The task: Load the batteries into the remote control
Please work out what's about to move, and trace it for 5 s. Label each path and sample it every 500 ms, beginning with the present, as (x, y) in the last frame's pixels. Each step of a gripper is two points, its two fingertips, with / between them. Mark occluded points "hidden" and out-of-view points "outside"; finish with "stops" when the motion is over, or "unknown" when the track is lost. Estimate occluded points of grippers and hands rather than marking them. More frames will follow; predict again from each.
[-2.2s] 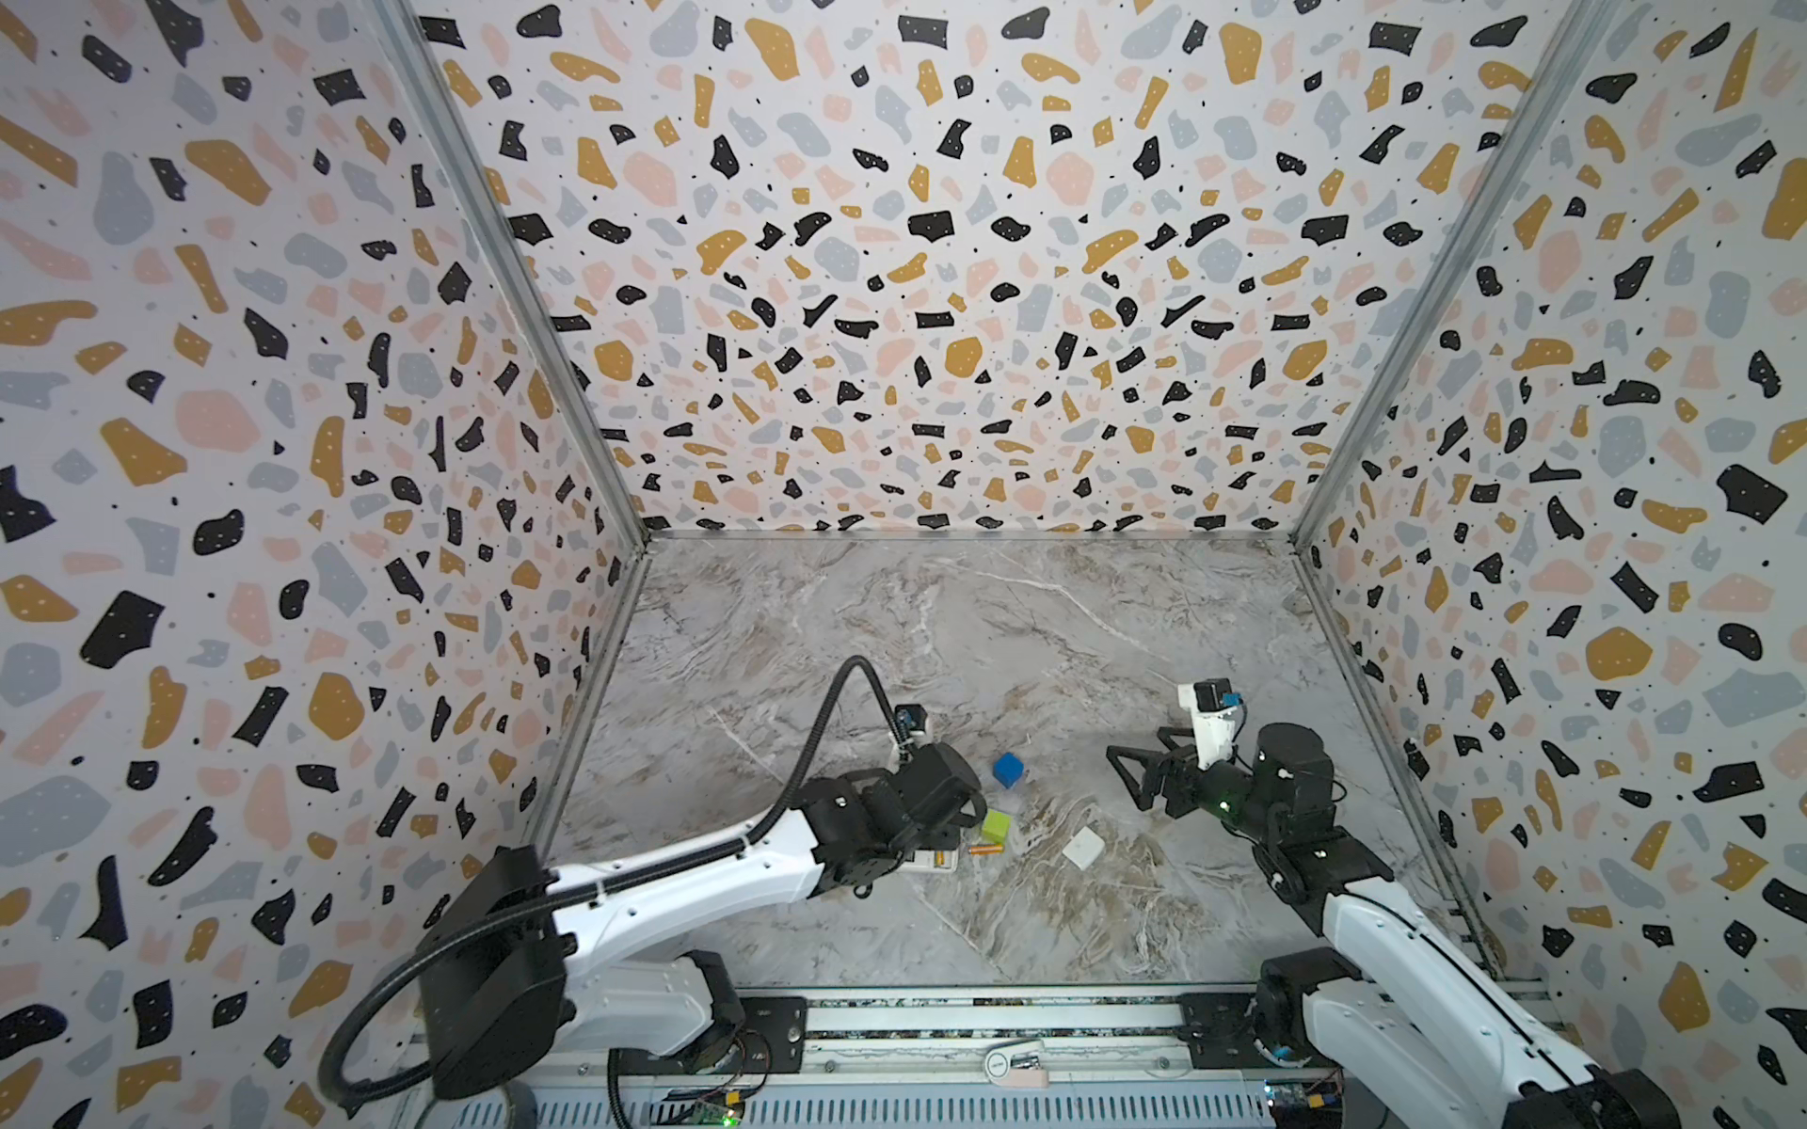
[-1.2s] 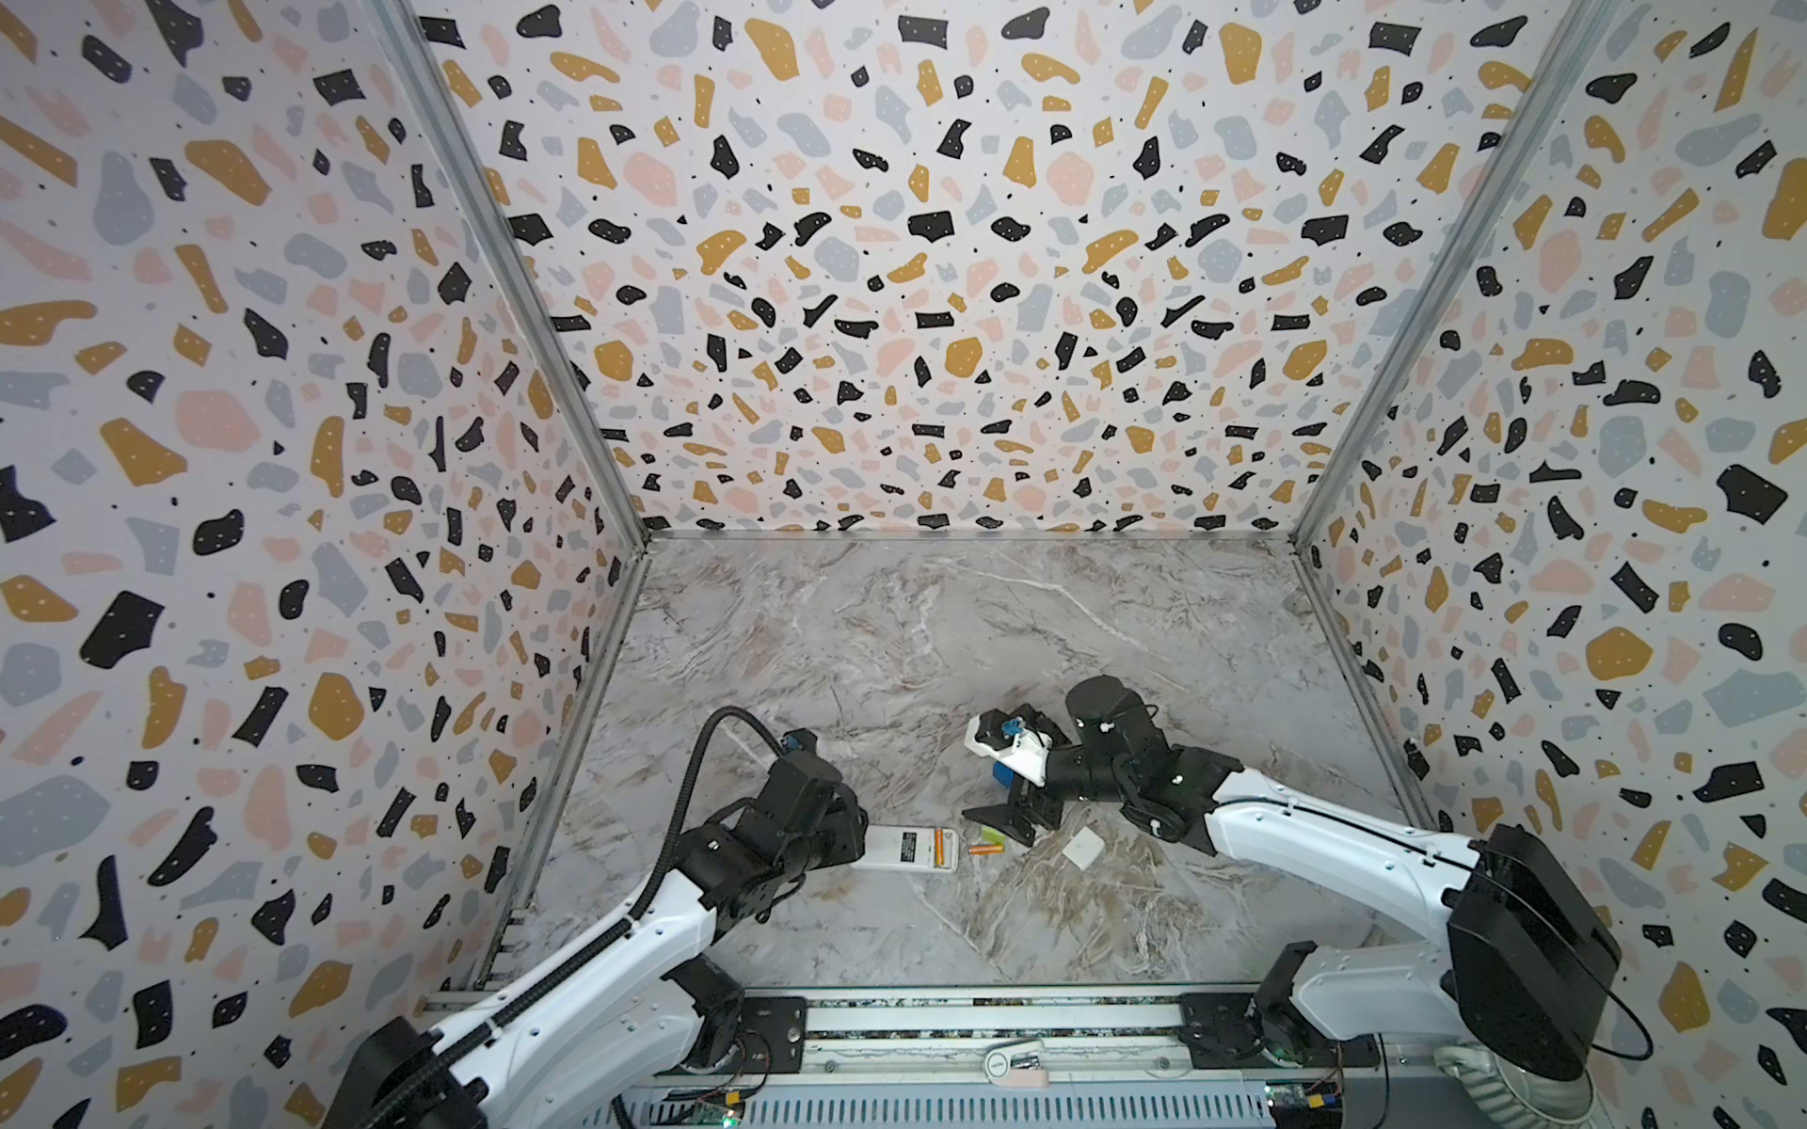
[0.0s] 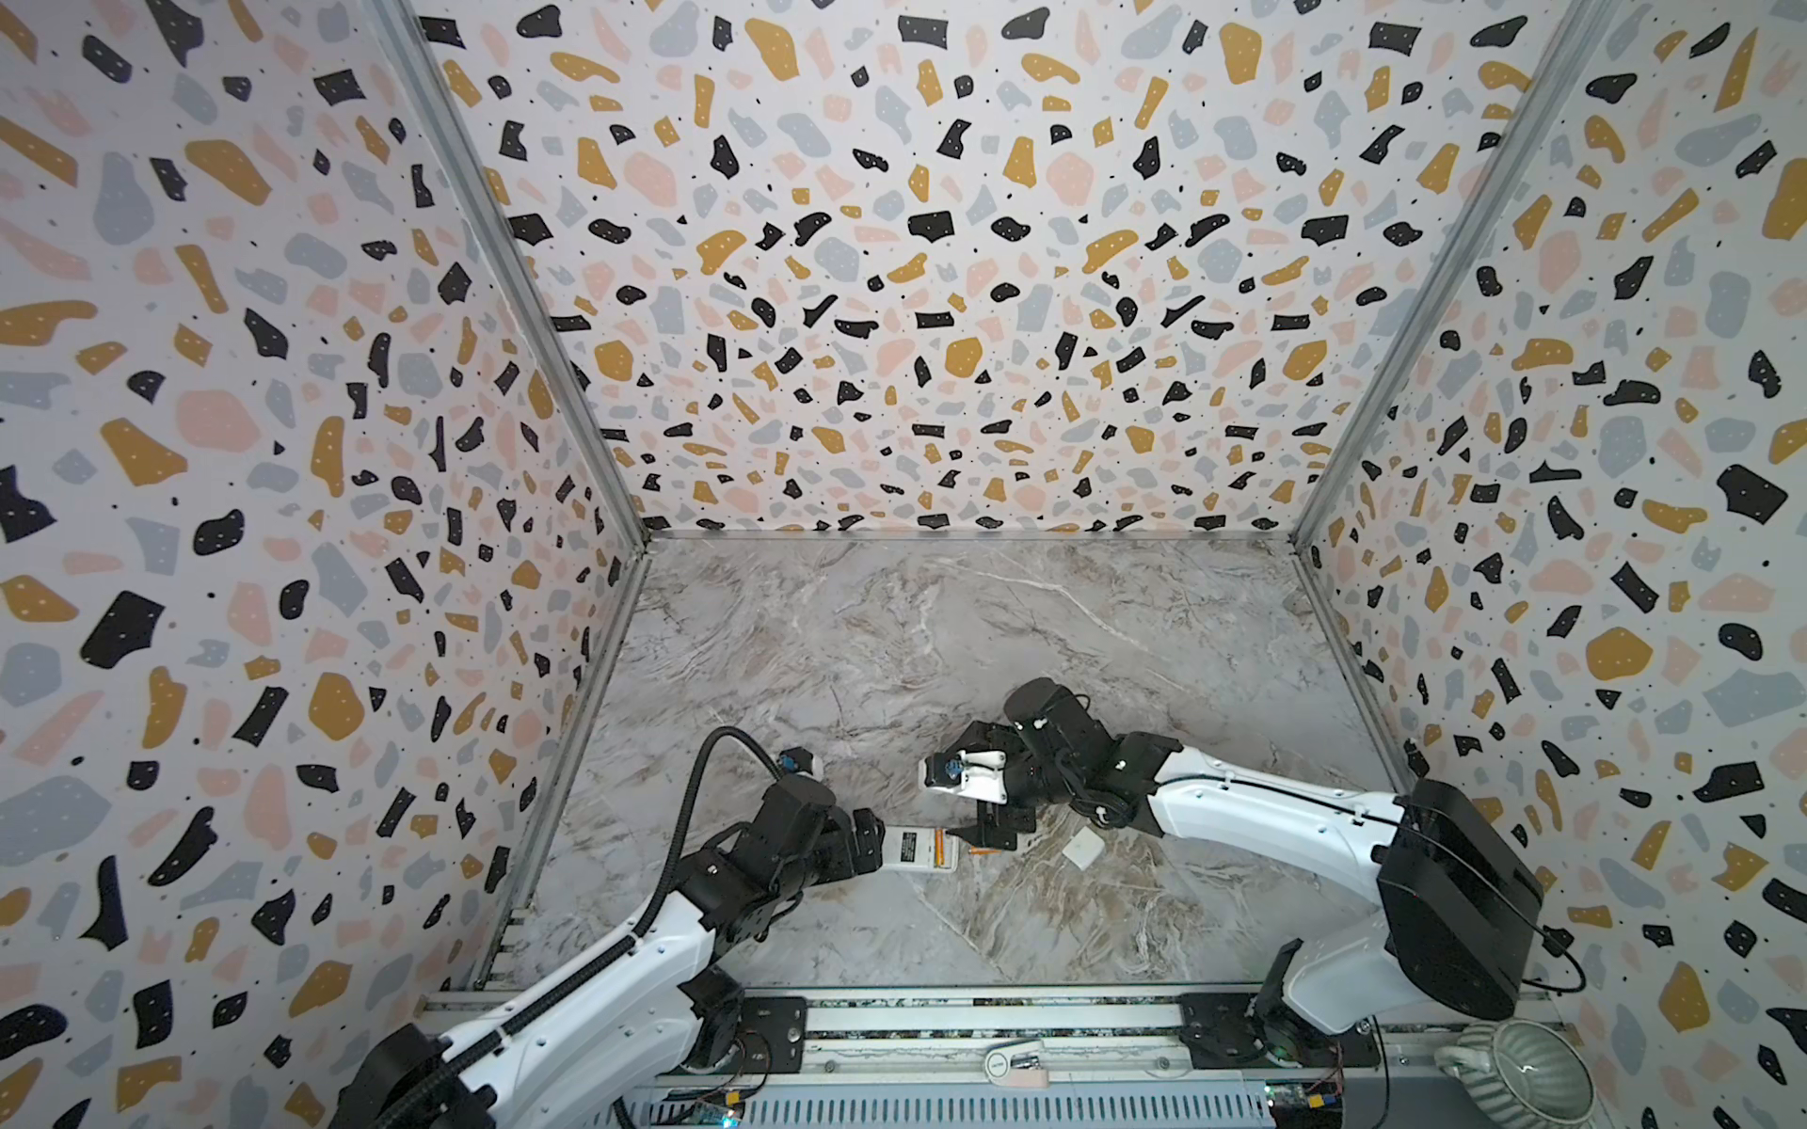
right gripper: (949, 835)/(963, 799) (948, 837)/(959, 812) (945, 841)/(956, 818) (944, 845)/(954, 822) (943, 849)/(952, 826) (941, 850)/(950, 829) stops

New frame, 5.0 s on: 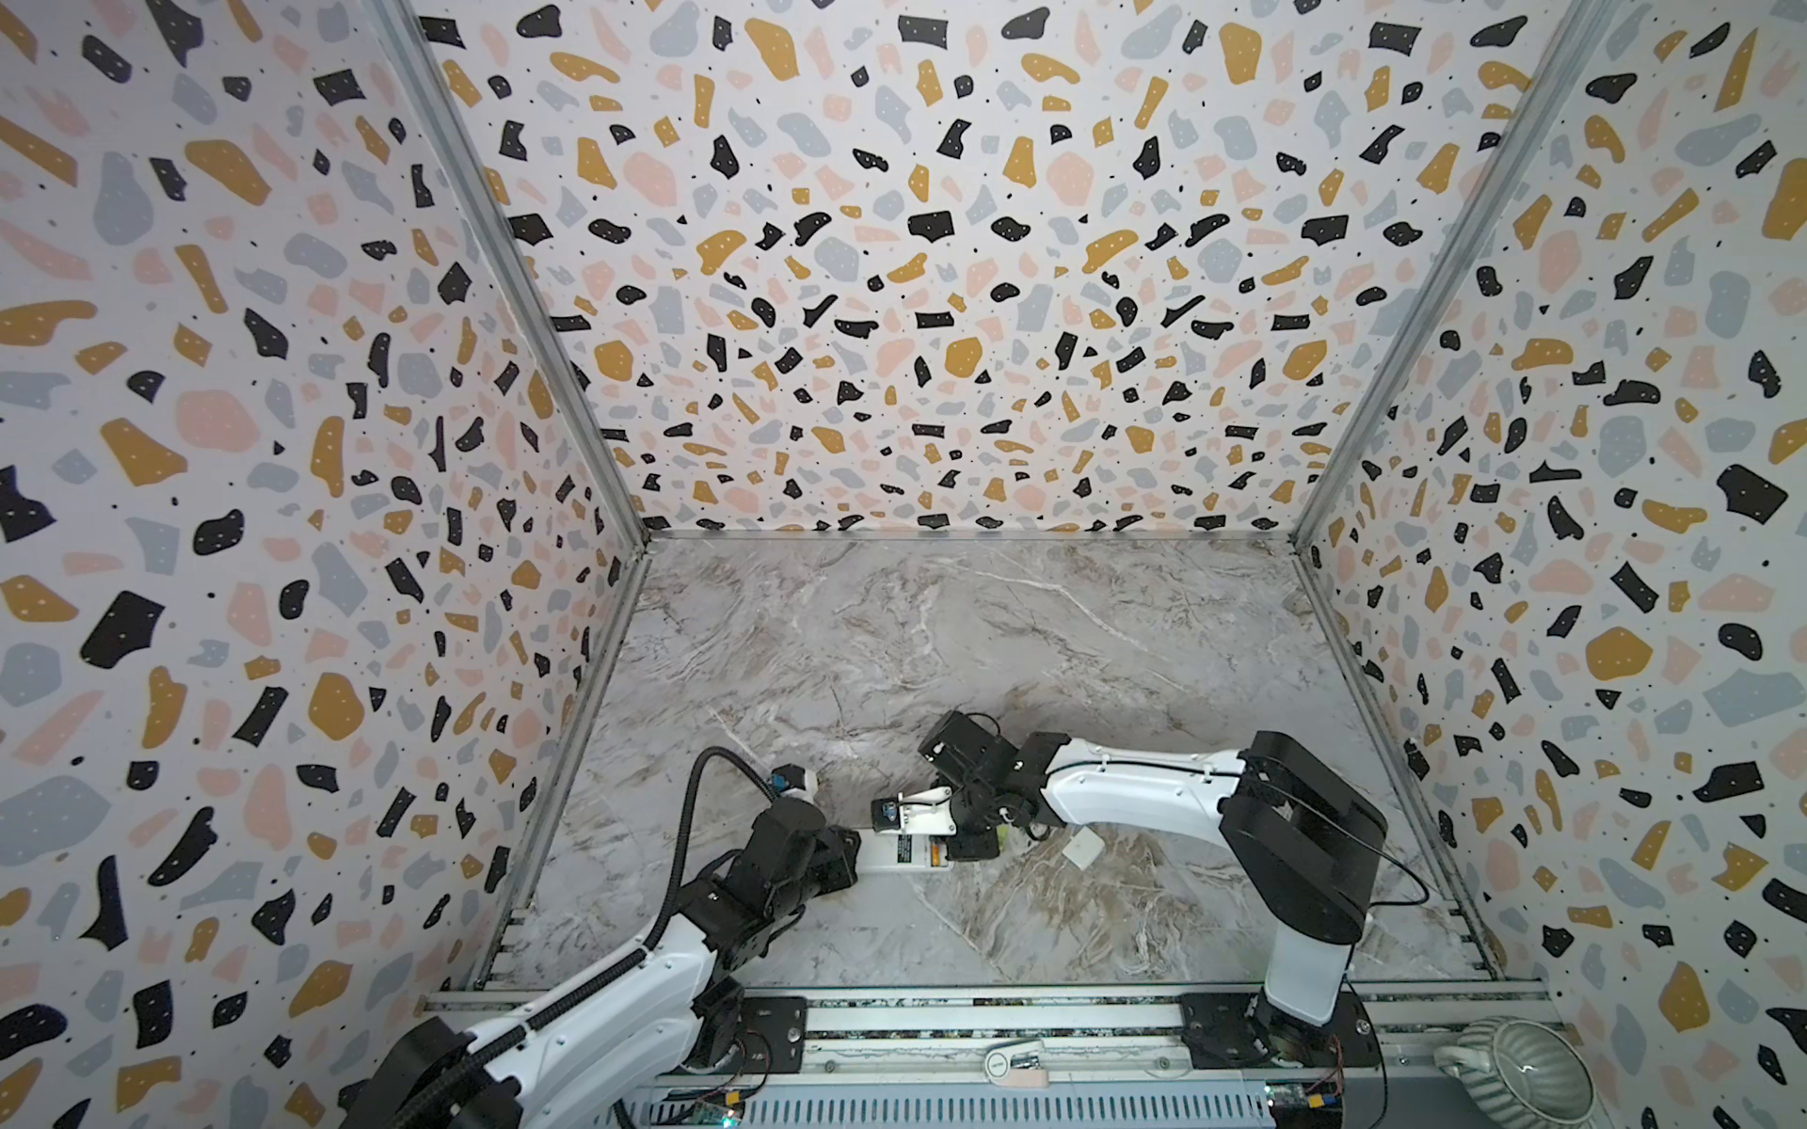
left gripper: (853, 830)/(855, 872) (853, 830)/(855, 872) (853, 830)/(855, 872) (853, 830)/(855, 872) (855, 830)/(858, 872) (858, 830)/(861, 872) (858, 830)/(861, 873) (858, 830)/(861, 874) (862, 826)/(864, 872) (872, 816)/(871, 863) (910, 813)/(900, 860)
right gripper: (932, 847)/(937, 830) (935, 852)/(940, 835) (935, 855)/(940, 838) (942, 865)/(945, 845) (954, 857)/(957, 840) (977, 869)/(980, 850) (980, 870)/(983, 851) (976, 868)/(981, 850) (976, 864)/(982, 847) (982, 857)/(989, 840) (993, 839)/(1006, 822)

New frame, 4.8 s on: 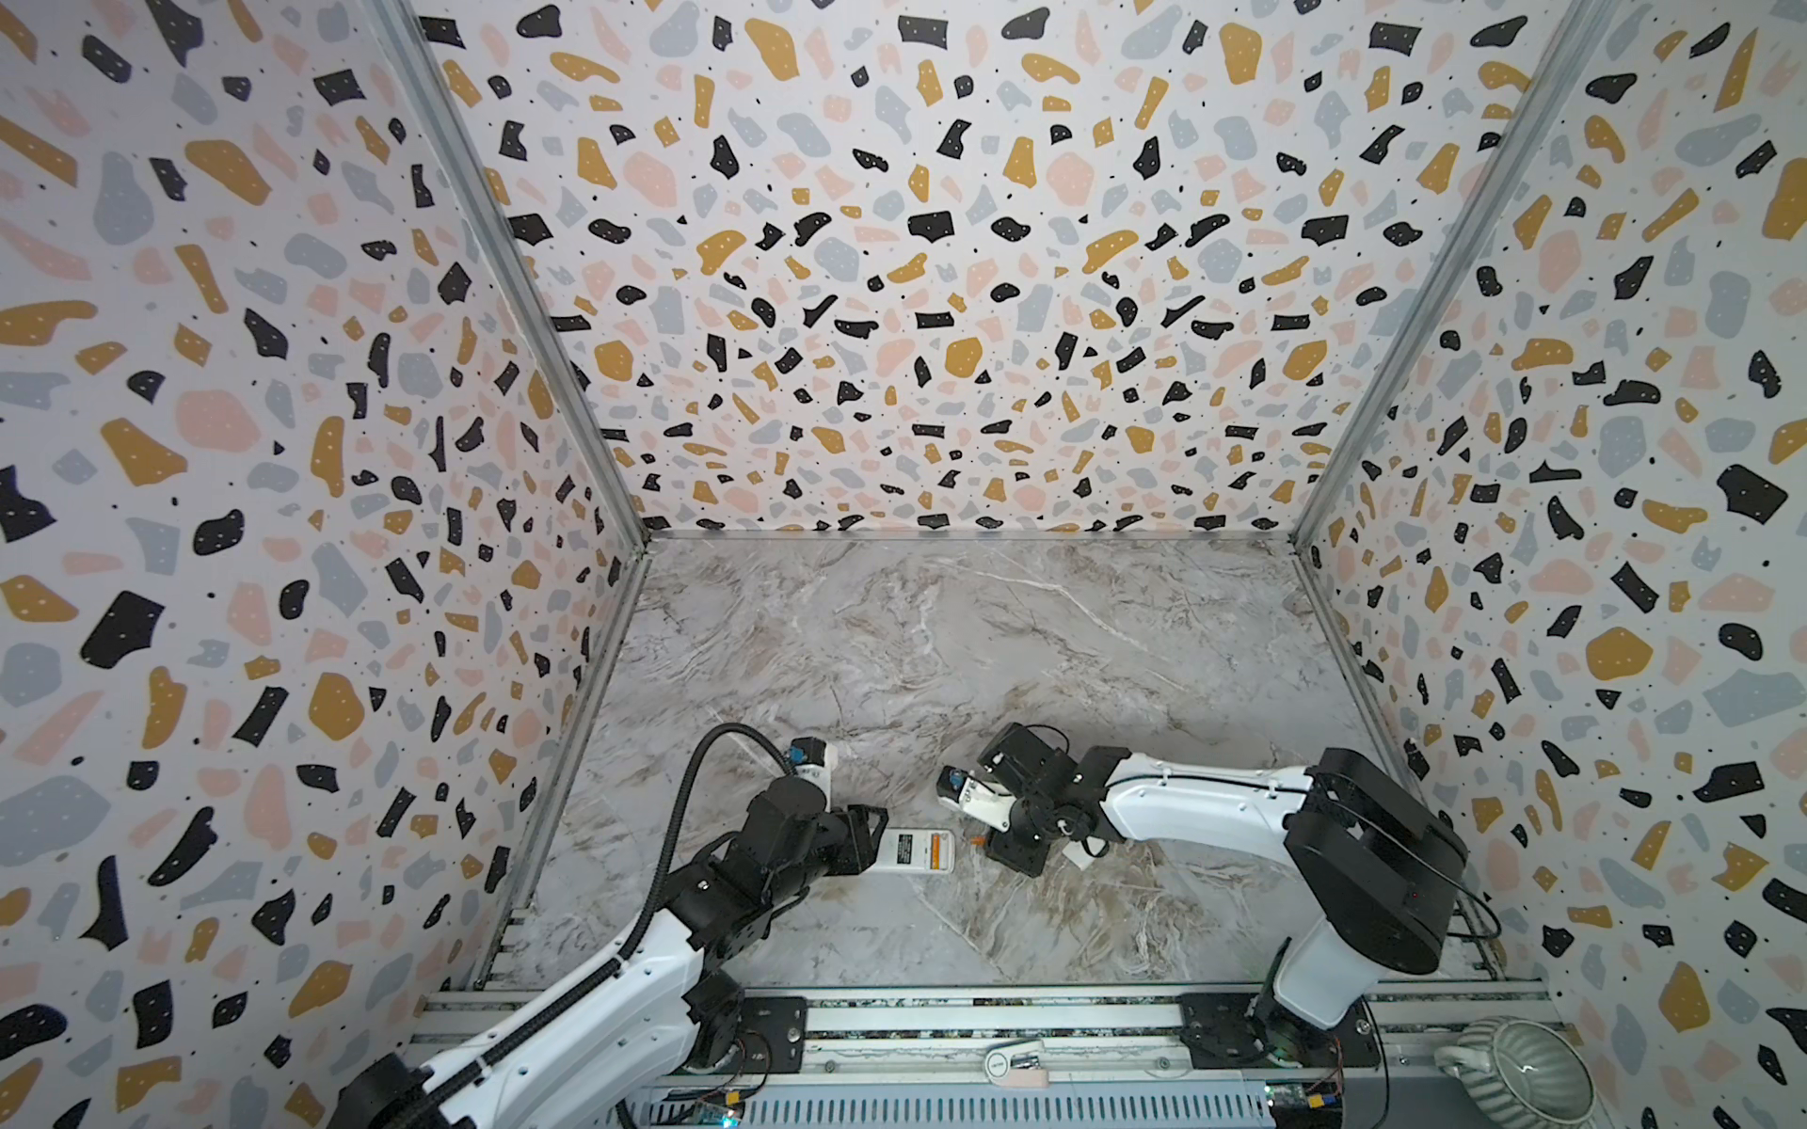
left gripper: (878, 810)/(875, 858) (957, 819)/(937, 864) (1002, 833)/(982, 875) (1016, 827)/(994, 861) (1014, 827)/(994, 858) (1014, 830)/(997, 858) (1005, 833)/(994, 858) (1001, 837)/(994, 856) (998, 843)/(992, 860) (990, 845)/(984, 862) (974, 842)/(968, 859)
right gripper: (985, 852)/(994, 835) (1005, 819)/(1025, 802) (1056, 748)/(1095, 742) (1067, 754)/(1110, 748) (1081, 754)/(1126, 748) stops

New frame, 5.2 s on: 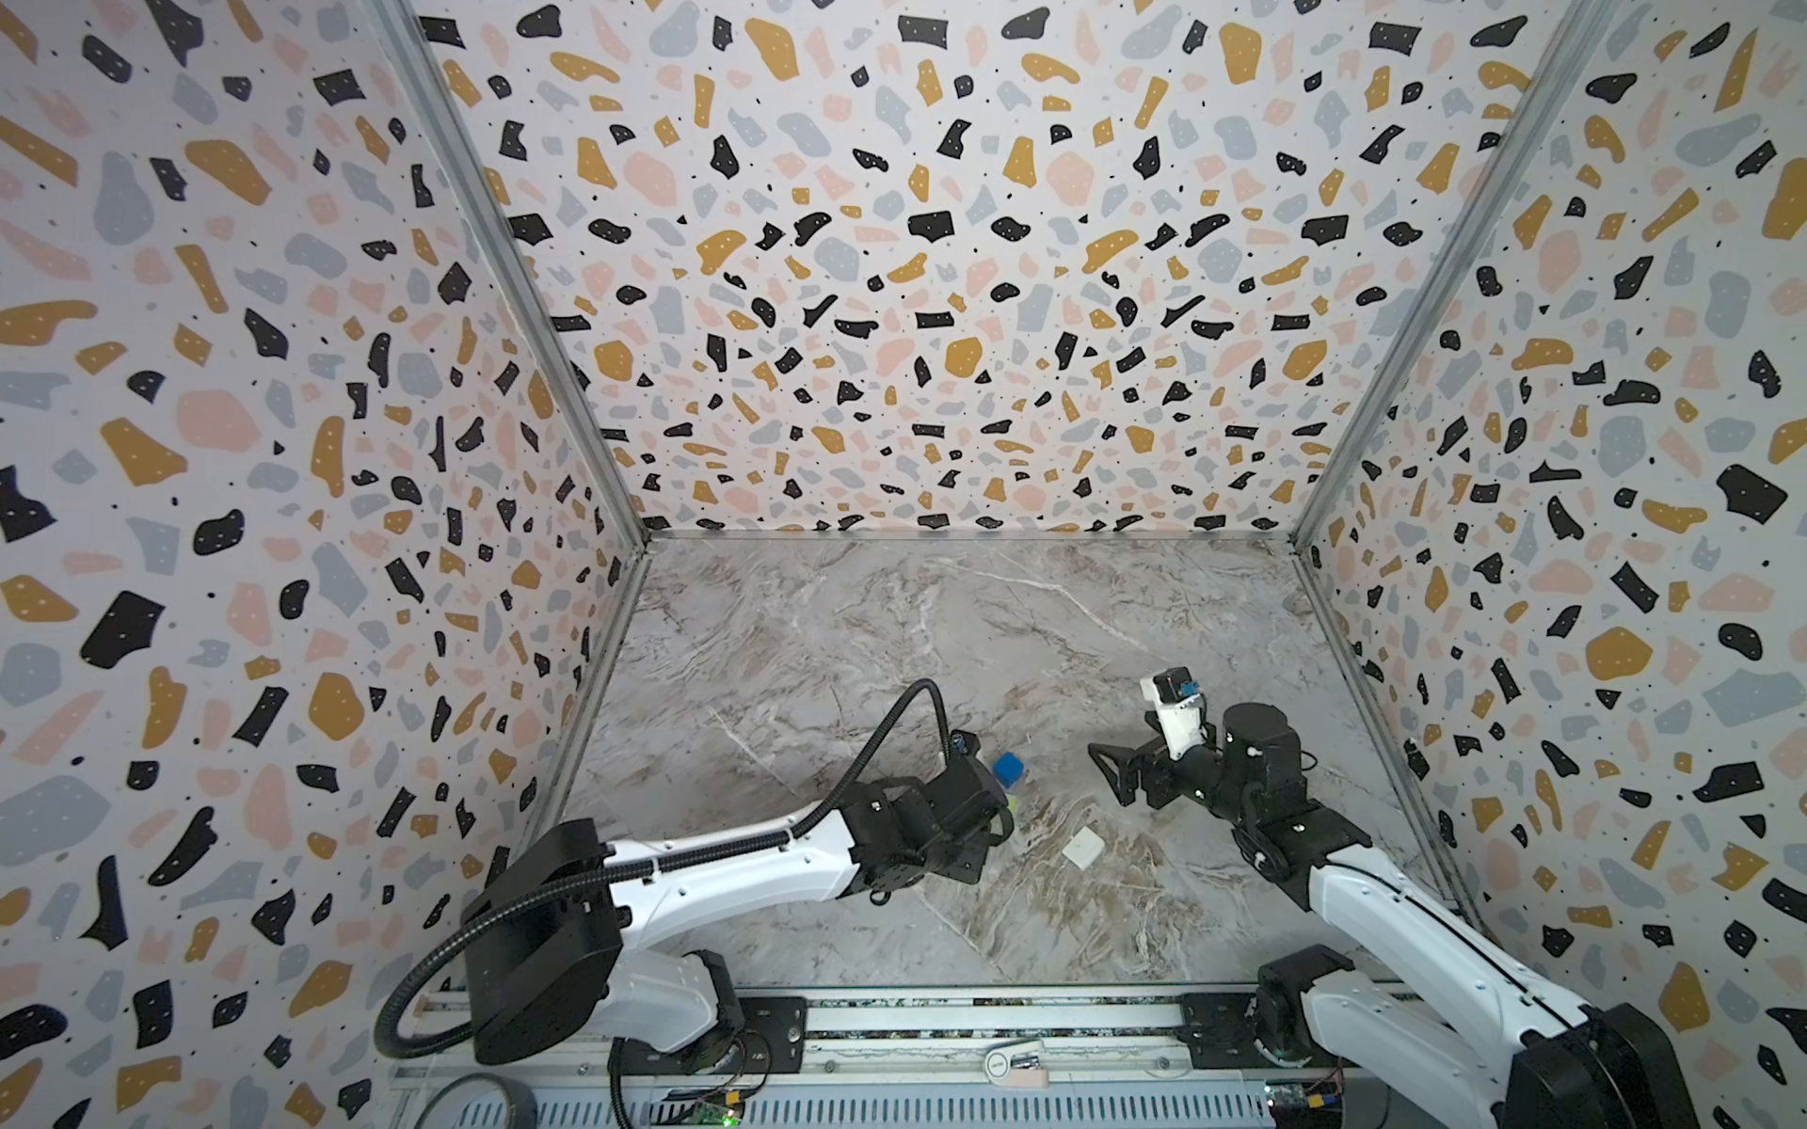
left gripper: (966, 841)/(960, 858) (945, 847)/(940, 864) (940, 845)/(935, 862) (941, 847)/(935, 864) (943, 849)/(937, 866) (943, 850)/(937, 867) (946, 844)/(940, 867) (940, 802)/(937, 838) (890, 814)/(892, 846) (850, 824)/(855, 852) (850, 824)/(855, 852)
right gripper: (1087, 745)/(1132, 745) (1077, 754)/(1122, 754) (1070, 759)/(1115, 759) (1071, 760)/(1115, 759) (1073, 762)/(1115, 759) (1073, 762)/(1115, 759) (1070, 762)/(1115, 759) (1059, 773)/(1101, 771) (996, 822)/(1020, 808) (940, 865)/(949, 843) (933, 873)/(939, 853)

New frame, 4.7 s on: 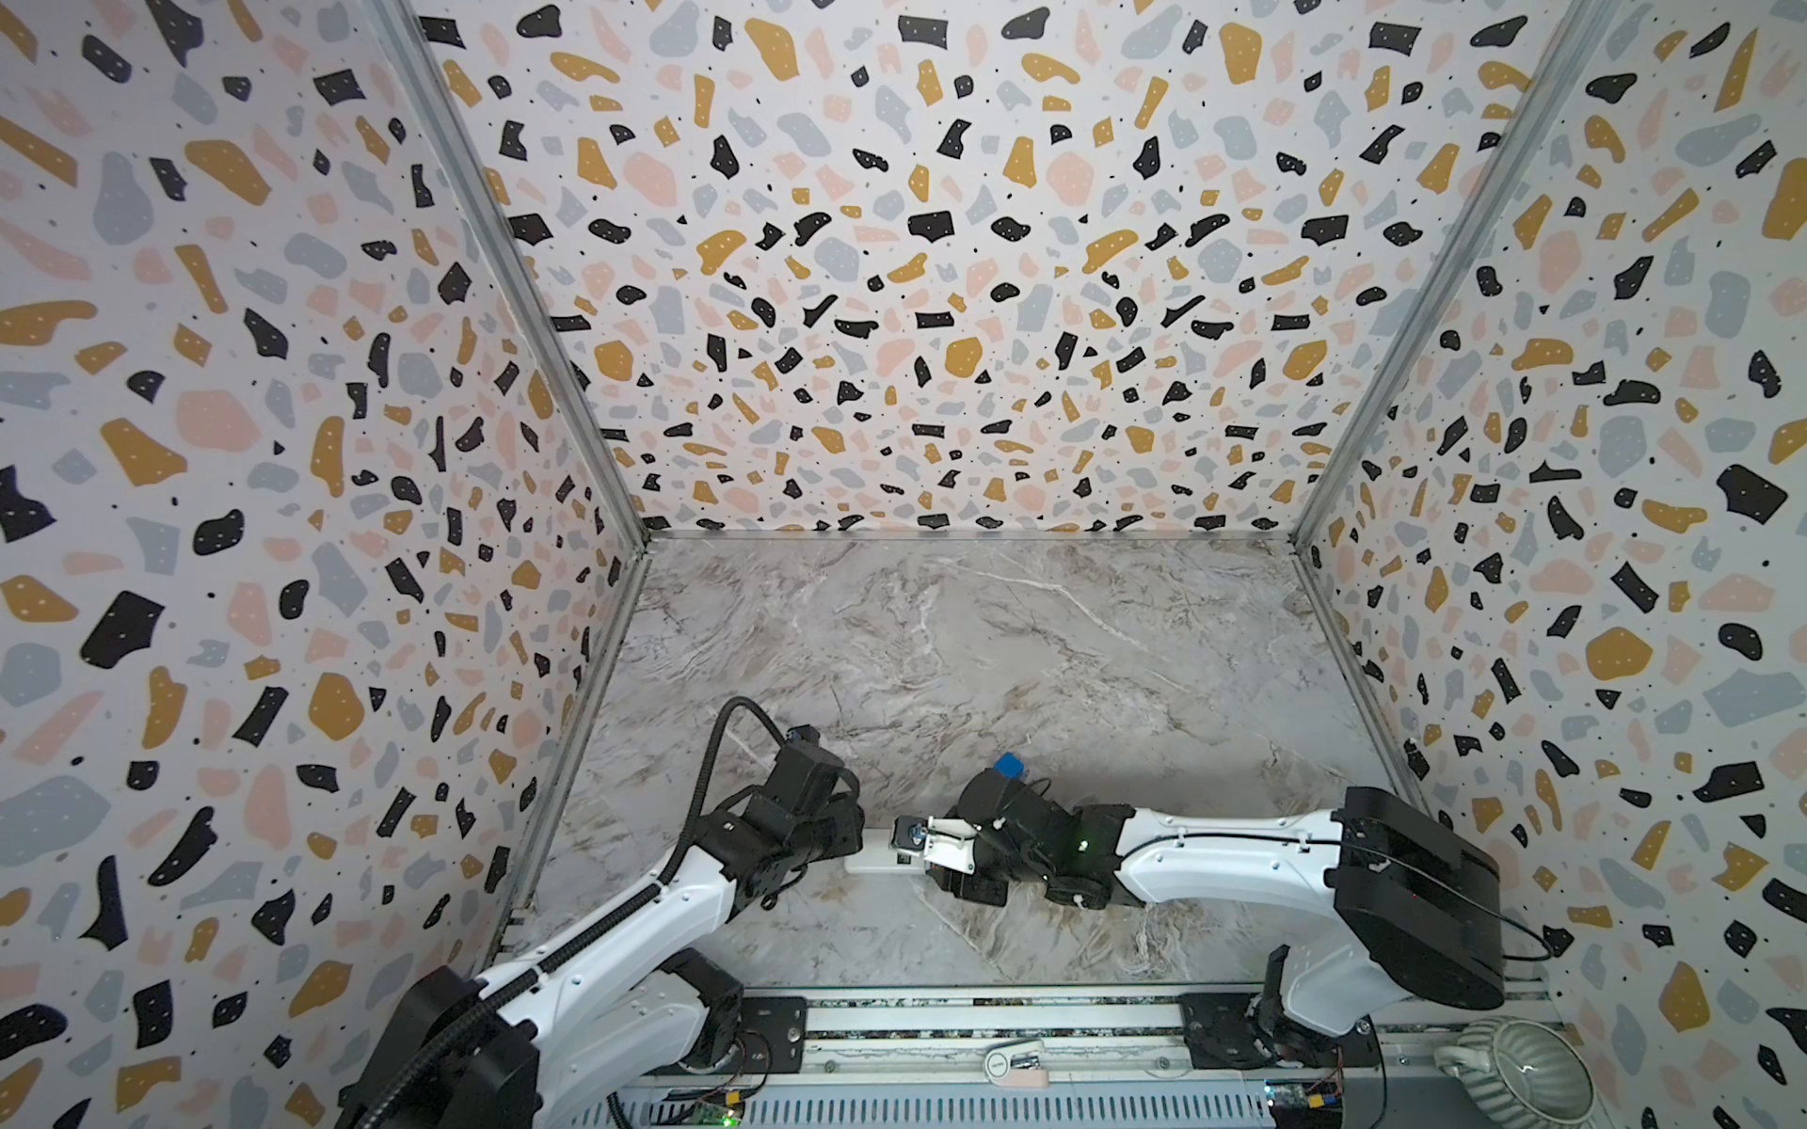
left gripper: (850, 824)/(855, 852) (850, 824)/(855, 852) (850, 824)/(855, 852) (851, 825)/(856, 854) (857, 827)/(860, 861) (861, 829)/(863, 865) (861, 830)/(864, 867) (861, 830)/(864, 867) (863, 832)/(866, 870) (866, 842)/(871, 884) (863, 847)/(869, 889)

